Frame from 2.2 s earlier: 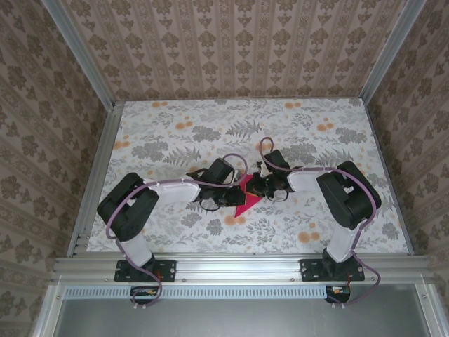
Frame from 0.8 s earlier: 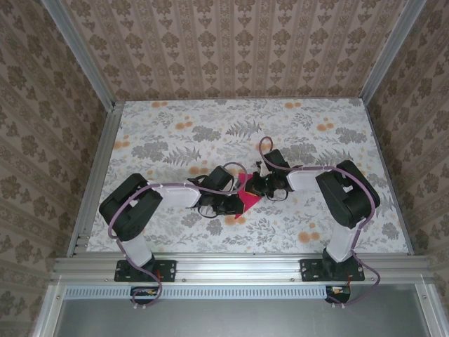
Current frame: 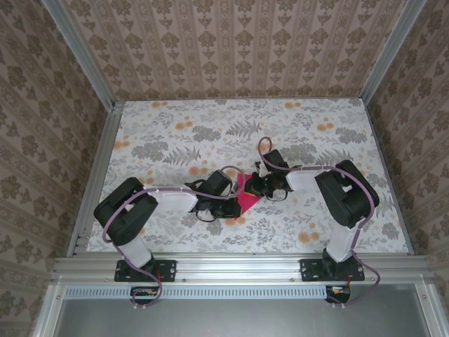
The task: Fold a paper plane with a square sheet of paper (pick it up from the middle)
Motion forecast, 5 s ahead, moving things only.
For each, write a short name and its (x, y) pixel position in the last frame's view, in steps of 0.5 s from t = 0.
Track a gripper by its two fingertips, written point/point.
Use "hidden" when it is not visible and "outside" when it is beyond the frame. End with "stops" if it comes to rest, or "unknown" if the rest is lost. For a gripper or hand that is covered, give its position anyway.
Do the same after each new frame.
pink folded paper: (246, 193) (246, 193) (244, 190) (243, 188) (243, 187) (243, 187) (243, 187) (243, 187) (243, 187) (241, 184) (237, 180)
robot's left gripper: (238, 215)/(239, 215) (236, 218)/(237, 218) (232, 212)/(234, 212) (239, 198)/(241, 198) (238, 201)/(239, 200) (231, 215)/(232, 215) (224, 196)/(228, 195) (228, 194)/(235, 192) (230, 193)/(234, 192) (228, 193)/(232, 192) (219, 188)/(227, 185)
robot's right gripper: (245, 191)/(246, 192) (244, 191)/(245, 192) (242, 189)/(243, 189) (241, 186)/(242, 187) (241, 186)/(242, 187) (241, 186)/(242, 187) (241, 181)/(244, 183) (245, 175)/(254, 179) (243, 181)/(250, 184) (240, 180)/(244, 182) (238, 177)/(239, 177)

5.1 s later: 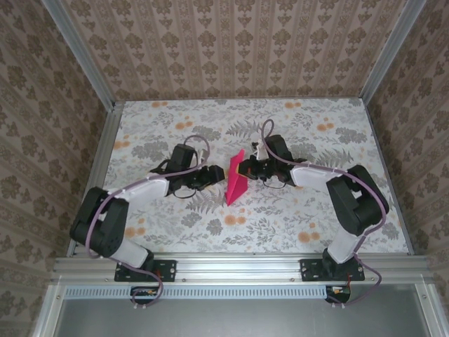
pink folded paper: (236, 178) (234, 163) (232, 156) (232, 156) (233, 159) (229, 162) (211, 170) (198, 177) (202, 179) (207, 181) (210, 182)
robot's left gripper: (215, 182)/(225, 177) (215, 173)/(225, 165) (222, 171)/(229, 163) (225, 166)/(229, 162) (225, 164)/(227, 162) (225, 167)/(225, 167) (201, 165)/(202, 165) (195, 174)/(196, 175) (209, 181)/(218, 185) (187, 175)/(201, 172) (165, 190)/(178, 182)
robot's right gripper: (237, 171)/(237, 171) (233, 157)/(233, 157) (231, 150)/(231, 151) (232, 151)/(232, 151) (232, 152)/(232, 153) (236, 151)/(239, 156) (259, 153)/(271, 159) (267, 161)/(281, 168) (272, 163)/(287, 170) (239, 171)/(254, 173) (197, 185)/(207, 183)

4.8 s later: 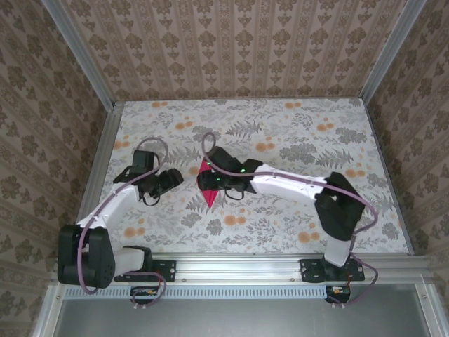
pink folded paper: (209, 182) (211, 182) (214, 183) (224, 186) (241, 190) (240, 189) (240, 188) (238, 187) (233, 186) (225, 186) (221, 189)
robot's left gripper: (166, 188)/(180, 180) (165, 190)/(179, 181) (169, 189)/(183, 180) (185, 189)/(197, 183) (209, 189)/(218, 186) (223, 189)/(229, 188) (231, 195)/(236, 195) (233, 200)/(239, 199) (235, 198)/(239, 197) (221, 176)/(226, 174) (216, 176)/(217, 176)
robot's right gripper: (202, 181)/(214, 180) (199, 187)/(209, 186) (208, 189)/(218, 188) (222, 198)/(231, 195) (232, 187)/(240, 187) (249, 186)/(256, 188) (255, 190)/(262, 192) (249, 182)/(257, 184) (238, 176)/(243, 177) (233, 175)/(238, 176) (227, 178)/(229, 177)

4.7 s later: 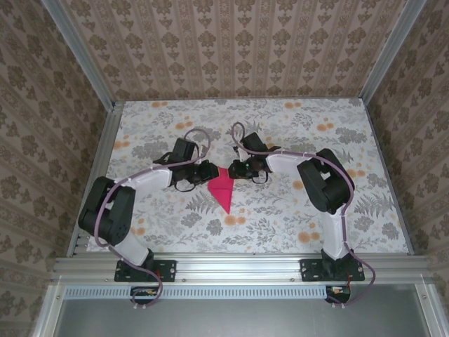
robot's left gripper: (215, 176)/(219, 174) (215, 178)/(216, 178) (214, 180)/(214, 180) (213, 180)/(213, 180) (210, 181)/(210, 181) (201, 188)/(207, 185) (208, 195)/(214, 191) (212, 195)/(216, 192) (217, 193)/(217, 193) (216, 192)/(216, 192) (216, 188)/(217, 188)
robot's right gripper: (230, 176)/(233, 176) (226, 178)/(229, 177) (227, 183)/(232, 182) (218, 200)/(222, 200) (219, 195)/(224, 195) (223, 195)/(228, 195) (225, 193)/(230, 194) (226, 192)/(230, 194) (228, 189)/(236, 190) (229, 196)/(239, 190) (221, 204)/(230, 194)

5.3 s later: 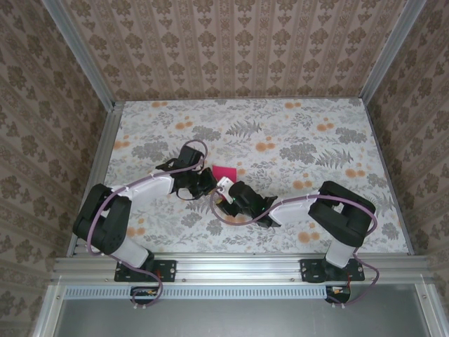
robot's left gripper: (217, 188)/(217, 188) (214, 187)/(215, 186) (204, 186)/(212, 179) (201, 190)/(208, 184) (210, 190)/(215, 186) (214, 189)/(219, 185) (216, 189)/(221, 186) stops

